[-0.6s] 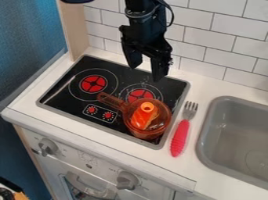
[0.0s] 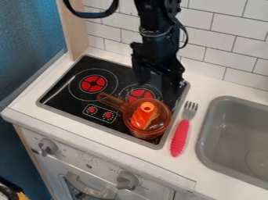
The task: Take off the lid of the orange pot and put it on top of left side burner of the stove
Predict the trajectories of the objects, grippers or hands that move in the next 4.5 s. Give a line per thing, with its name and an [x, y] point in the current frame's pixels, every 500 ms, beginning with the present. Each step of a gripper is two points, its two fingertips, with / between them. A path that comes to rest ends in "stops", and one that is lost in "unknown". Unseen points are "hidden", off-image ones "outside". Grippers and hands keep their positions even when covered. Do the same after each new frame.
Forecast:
transparent orange pot lid: [148, 115] [148, 115] [147, 115] [147, 115] [146, 114] [139, 102] [121, 84] [105, 77] [99, 76] [92, 74]
black robot gripper: [143, 83]/[168, 96] [142, 89]/[164, 102] [141, 96]/[159, 108] [141, 103]/[155, 113] [140, 104]/[152, 113] [132, 92]/[145, 100] [113, 75]/[127, 81] [98, 69]/[112, 73] [91, 67]/[105, 70] [83, 66]/[98, 68]

